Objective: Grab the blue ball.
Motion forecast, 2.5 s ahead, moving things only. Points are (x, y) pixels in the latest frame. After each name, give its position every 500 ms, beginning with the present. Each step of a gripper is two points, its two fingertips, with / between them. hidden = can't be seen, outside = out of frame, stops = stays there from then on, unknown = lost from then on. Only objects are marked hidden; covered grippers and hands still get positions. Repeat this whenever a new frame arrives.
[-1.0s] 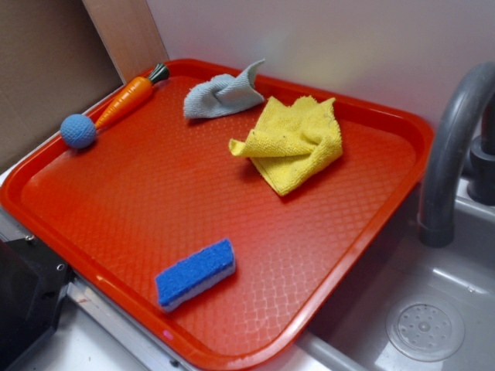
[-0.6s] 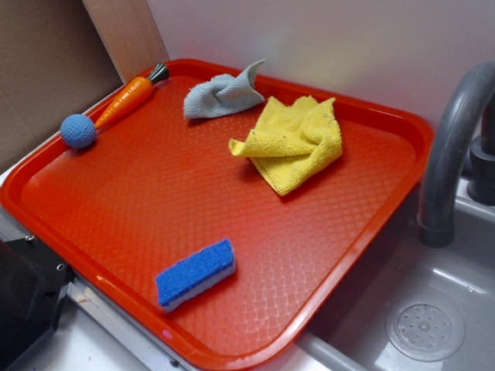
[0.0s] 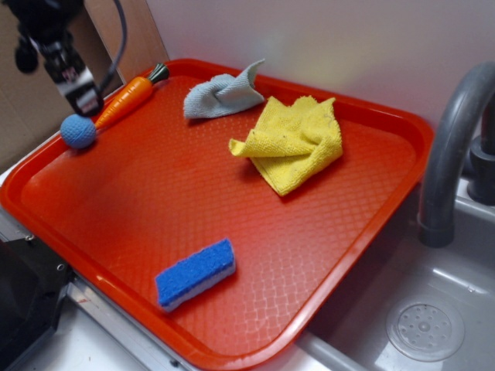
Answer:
blue ball: (78, 131) hidden hidden (74, 131) (67, 130) (49, 94)
robot's right gripper: (73, 58)/(97, 90) (72, 107)/(93, 138) (61, 112)/(86, 140) (69, 118)/(94, 136) (67, 124)/(89, 139) (53, 89)/(76, 104)

